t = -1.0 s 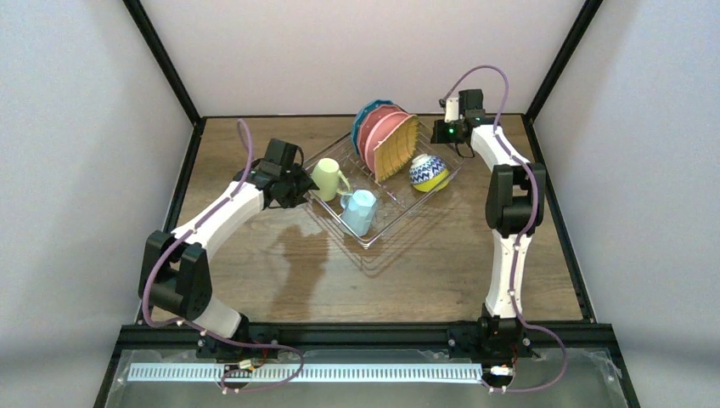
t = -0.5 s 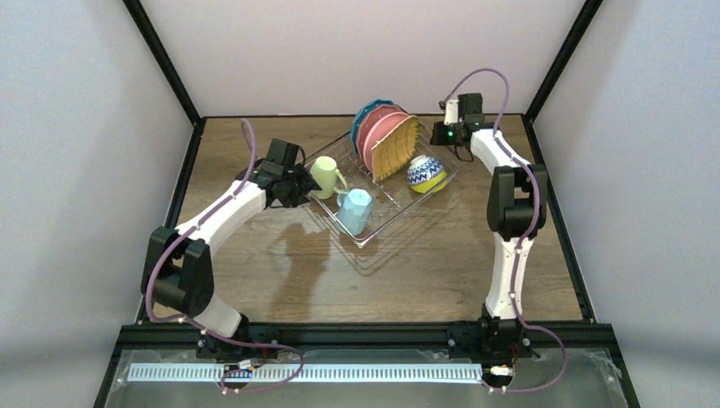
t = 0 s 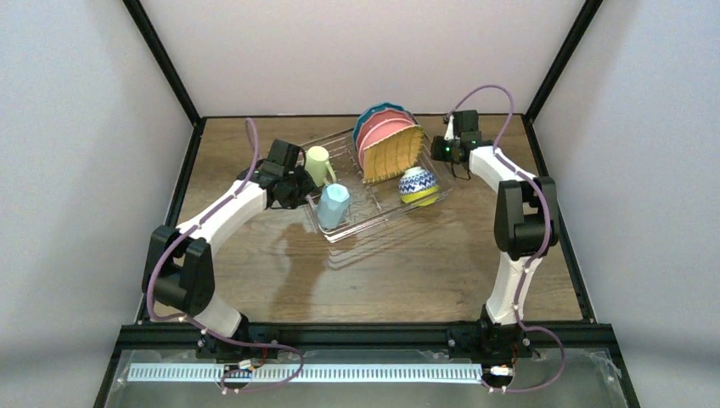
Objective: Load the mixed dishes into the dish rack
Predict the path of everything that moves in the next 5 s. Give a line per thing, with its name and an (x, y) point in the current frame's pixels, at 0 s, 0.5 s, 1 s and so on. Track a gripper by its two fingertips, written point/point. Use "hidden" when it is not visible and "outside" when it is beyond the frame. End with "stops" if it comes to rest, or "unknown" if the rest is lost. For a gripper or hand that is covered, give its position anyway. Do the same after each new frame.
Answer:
light blue mug: (333, 205) (326, 205) (320, 205) stops
blue patterned and yellow bowls: (419, 186) (416, 201) (413, 217) stops
yellow woven plate: (393, 153) (397, 165) (402, 177) stops
pink plates: (387, 140) (394, 149) (401, 159) stops
teal scalloped plate: (384, 130) (393, 138) (403, 147) stops
left gripper: (308, 194)/(314, 189) (306, 190)/(312, 186) (303, 186)/(310, 183) (303, 185)/(310, 183) (304, 186)/(310, 184) (303, 185)/(311, 183) (301, 183)/(310, 181) (292, 170)/(304, 166) (267, 143)/(281, 139) (246, 148)/(260, 145) (249, 157)/(262, 153)
right gripper: (435, 157)/(431, 152) (437, 175)/(433, 171) (439, 194)/(435, 189) (440, 196)/(435, 192) (440, 194)/(434, 190) (440, 192)/(433, 187) (442, 189)/(434, 184) (448, 176)/(440, 171) (466, 168)/(455, 164) (473, 171)/(461, 168) (476, 166)/(464, 162)

